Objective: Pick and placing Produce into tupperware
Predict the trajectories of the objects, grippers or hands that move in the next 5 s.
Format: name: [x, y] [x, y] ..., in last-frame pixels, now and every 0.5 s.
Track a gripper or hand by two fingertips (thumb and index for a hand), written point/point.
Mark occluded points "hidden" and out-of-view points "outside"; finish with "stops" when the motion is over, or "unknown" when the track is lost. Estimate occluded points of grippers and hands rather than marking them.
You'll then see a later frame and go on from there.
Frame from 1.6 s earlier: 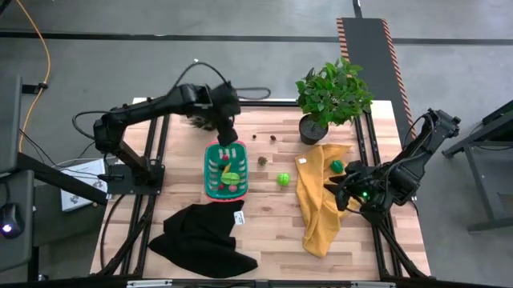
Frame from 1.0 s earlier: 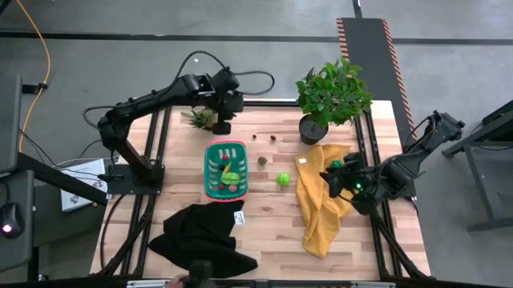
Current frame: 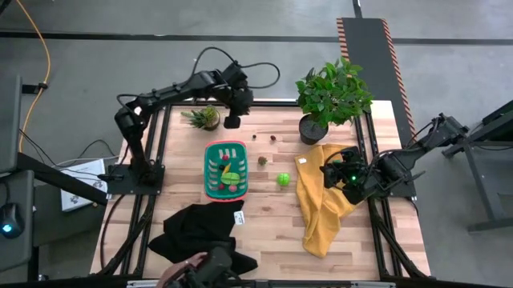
robot's left gripper: [248, 110]/[248, 113] [249, 120]/[249, 122] [252, 118]/[252, 120] [249, 119]/[250, 121] [246, 122]/[247, 123] [246, 124]/[248, 126] [250, 121]/[252, 123] [250, 124]/[252, 126] [252, 129]/[254, 130] [254, 128]/[258, 131] [254, 129]/[259, 132]

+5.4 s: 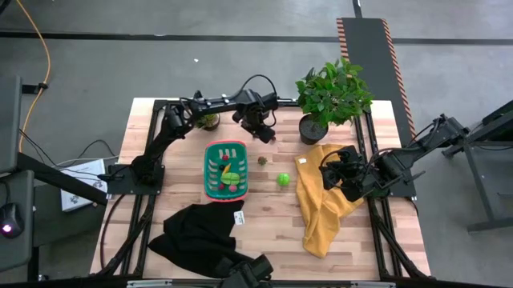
human hand: outside outside outside [220, 286]/[216, 282] [220, 286]/[216, 282] [220, 286]/[216, 281] [220, 286]/[216, 281] [220, 286]/[216, 280] [220, 286]/[216, 278] [222, 283]/[217, 274] [223, 279]/[219, 270]

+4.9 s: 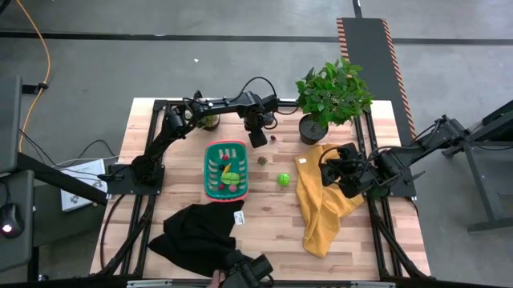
human hand: [223, 280]/[218, 270] [224, 276]/[224, 267] [224, 275]/[227, 265] [225, 274]/[229, 263] [225, 274]/[230, 263] [225, 274]/[231, 263] [225, 274]/[232, 261] [224, 272]/[232, 260] [225, 268]/[233, 255] stops

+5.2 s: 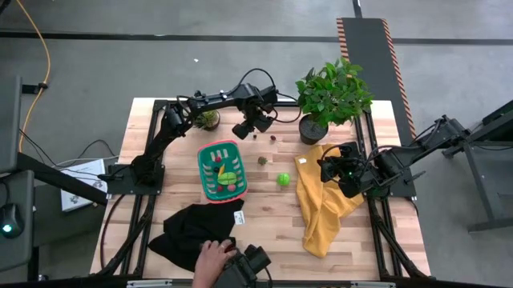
human hand: [224, 264]/[236, 251] [223, 264]/[233, 251] [223, 264]/[235, 251] [222, 264]/[234, 252] [218, 265]/[227, 253] stops

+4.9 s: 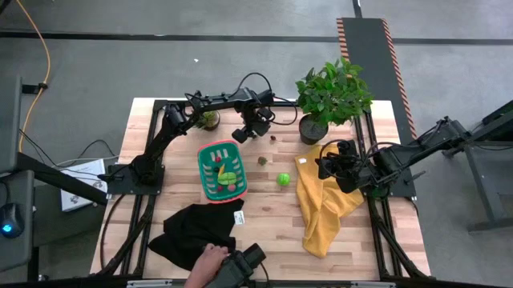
robot's left gripper: [258, 134]/[254, 137] [258, 134]/[255, 137] [256, 135]/[255, 137] [257, 135]/[255, 137] [258, 134]/[255, 137] [257, 136]/[256, 137] [257, 136]/[256, 137] [256, 134]/[255, 135] [260, 128]/[259, 130] [255, 124]/[254, 125] [244, 122]/[243, 123]

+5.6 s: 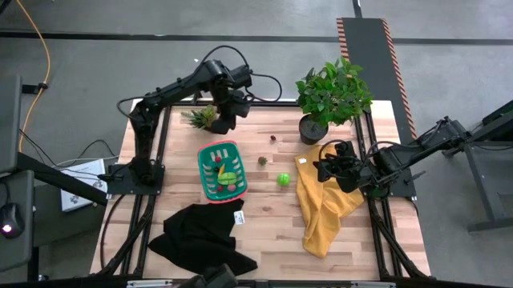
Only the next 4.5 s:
robot's left gripper: [234, 127]/[234, 128] [219, 141]/[218, 142] [216, 165]/[216, 166] [221, 169]/[221, 171] [220, 167]/[220, 168] [221, 166]/[221, 168] [221, 166]/[221, 170] [221, 166]/[221, 171] [230, 158]/[229, 164] [239, 142]/[238, 148]

